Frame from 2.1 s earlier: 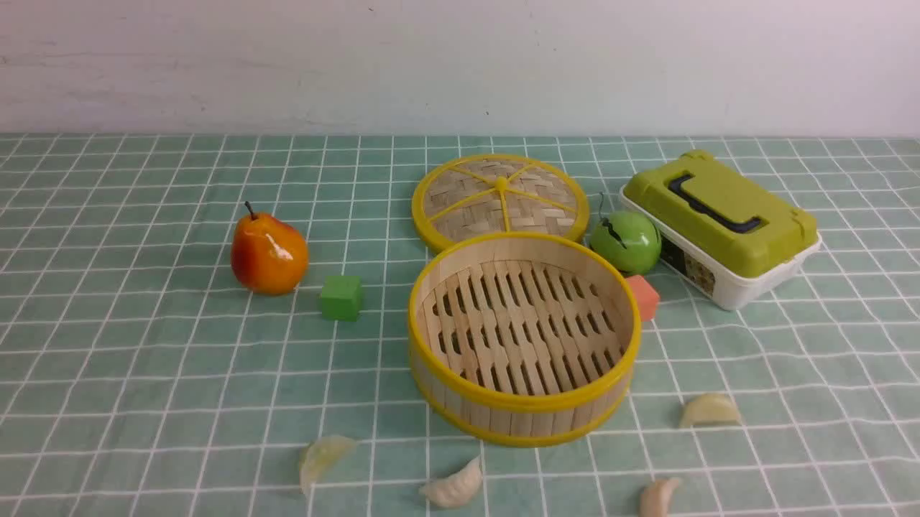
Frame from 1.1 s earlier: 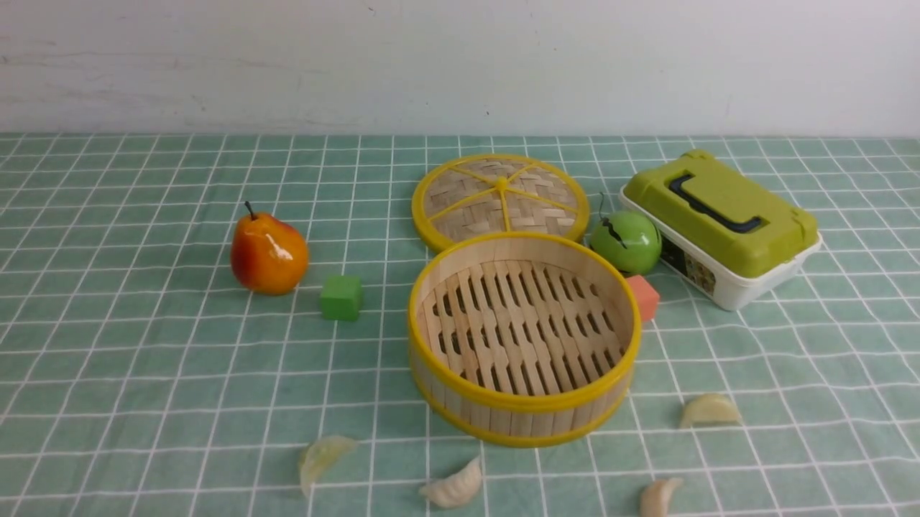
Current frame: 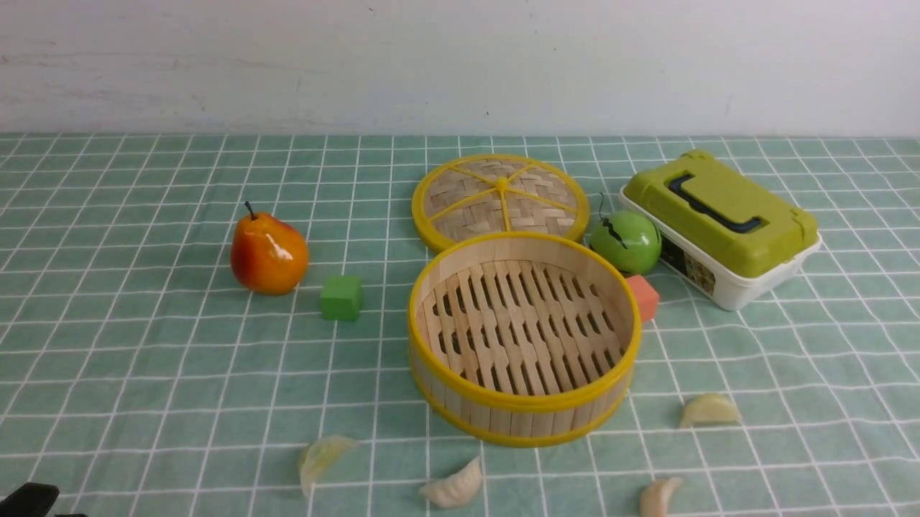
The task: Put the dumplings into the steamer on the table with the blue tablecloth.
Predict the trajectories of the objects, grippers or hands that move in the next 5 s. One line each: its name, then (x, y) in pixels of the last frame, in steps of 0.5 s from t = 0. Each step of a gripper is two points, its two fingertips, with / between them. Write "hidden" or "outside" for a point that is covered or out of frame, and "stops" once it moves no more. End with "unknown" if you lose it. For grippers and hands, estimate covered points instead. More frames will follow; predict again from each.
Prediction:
pale green dumpling: (325, 460) (325, 460) (325, 460) (324, 461) (356, 438) (508, 315) (555, 300) (566, 297) stops
white pleated dumpling: (454, 485) (454, 485) (454, 485) (454, 485) (454, 485) (454, 485) (454, 485) (454, 485) (454, 485) (456, 471) (467, 401)
robot's left gripper: outside/(44, 499) (54, 445)/(58, 441) (146, 387)/(147, 387) (284, 424)/(343, 451) (315, 452)/(335, 459) (524, 284)/(547, 287) (531, 284)/(575, 289) (457, 175)/(524, 191) (370, 445)/(429, 476) (439, 466)/(482, 503) (489, 344)/(512, 354)
robot's right gripper: outside outside (786, 433)/(787, 433) (767, 439)/(768, 438) (768, 432)/(769, 430) (775, 432)/(778, 429) (836, 441)/(840, 436) (832, 419)/(838, 412) (826, 412)/(834, 404) (829, 407)/(838, 398) (828, 404)/(839, 393)

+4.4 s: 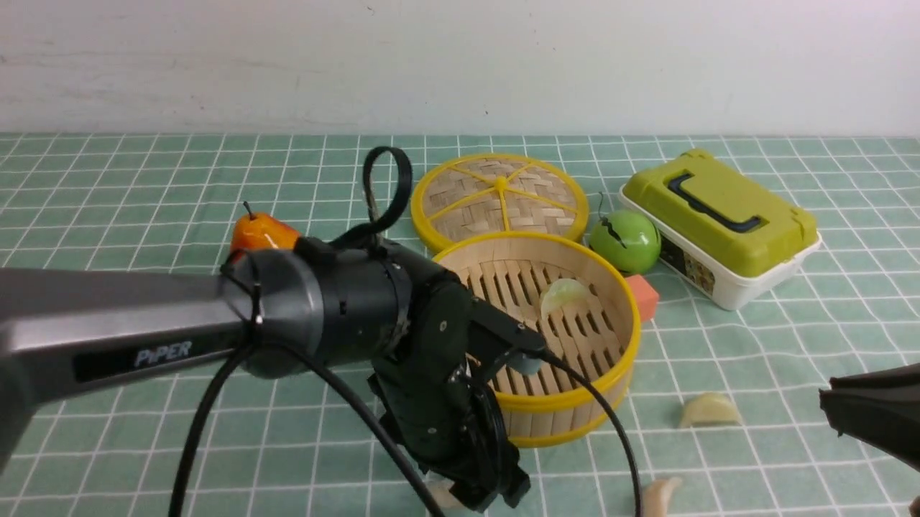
white pleated dumpling: (454, 485) (465, 415) (476, 344) (481, 317) (482, 318) (483, 319) (483, 319) hidden (479, 316) stops
pinkish white dumpling: (658, 498) (658, 498) (658, 498) hidden hidden hidden (597, 378) (507, 356) (499, 345) stops
pale yellow dumpling: (709, 411) (709, 411) (709, 411) hidden hidden hidden (709, 411) (709, 411) (709, 411) (708, 411) (681, 354)
robot's left gripper: (439, 458)/(486, 498) (460, 424)/(482, 436) (480, 291)/(501, 294) (461, 255)/(516, 261) (381, 114)/(386, 115) (241, 364)/(241, 364) (189, 419)/(189, 419) (181, 430)/(181, 430) (181, 431)/(181, 431) (184, 424)/(186, 425) (184, 424)/(187, 426)
robot's right gripper: (828, 406)/(837, 397) (829, 406)/(839, 395) (828, 420)/(840, 409) (808, 440)/(820, 430) (680, 485)/(725, 468) outside/(677, 508) (573, 376)/(593, 369) (486, 357)/(516, 346) (602, 369)/(650, 335) (709, 415)/(735, 378) (708, 405)/(719, 386)

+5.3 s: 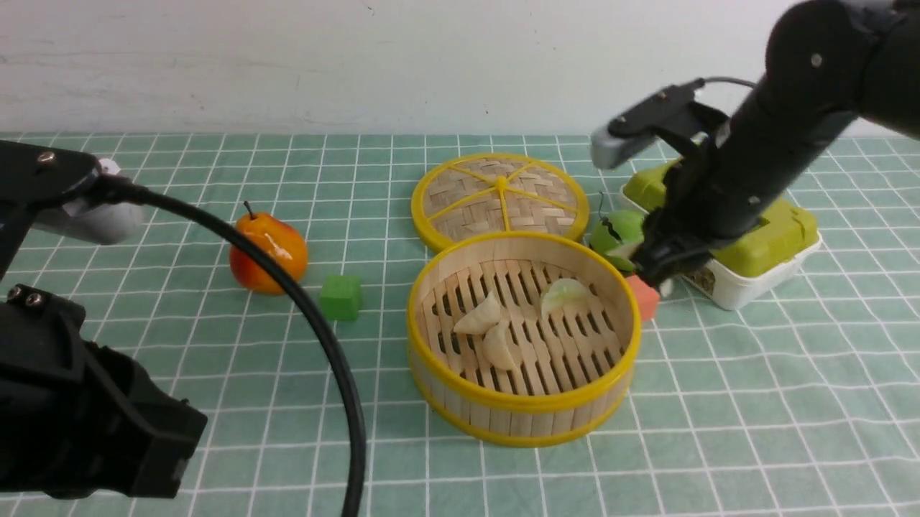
pale yellow dumpling: (644, 269) (561, 346) (553, 341) stops
robot's left gripper: (183, 429)/(187, 431) (149, 490)/(154, 492) outside outside outside outside outside outside outside outside outside
robot's right gripper: (641, 277)/(659, 263) (549, 351)/(570, 339) (565, 291)/(603, 273) (703, 246)/(706, 244) (805, 323)/(806, 321) (819, 370)/(821, 369) outside outside outside stops

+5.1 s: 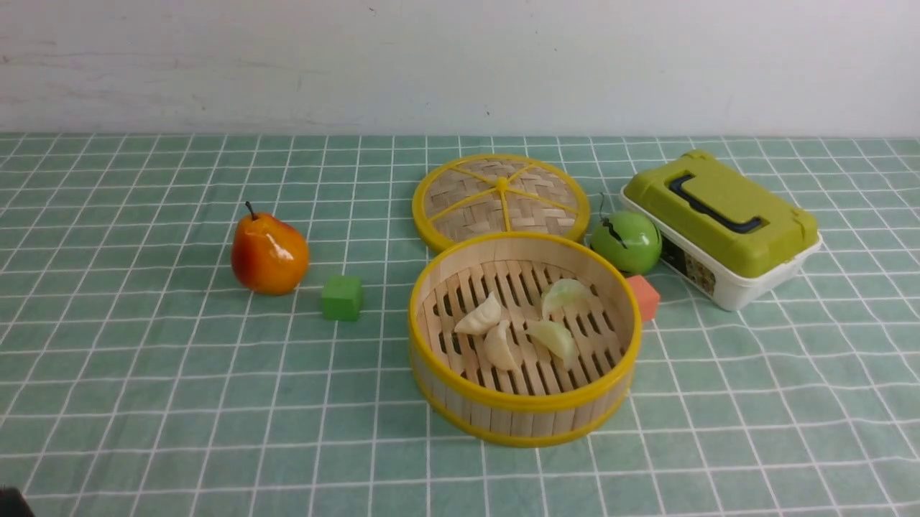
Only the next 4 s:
robot's left gripper: (4, 512)/(16, 513) outside outside outside stops

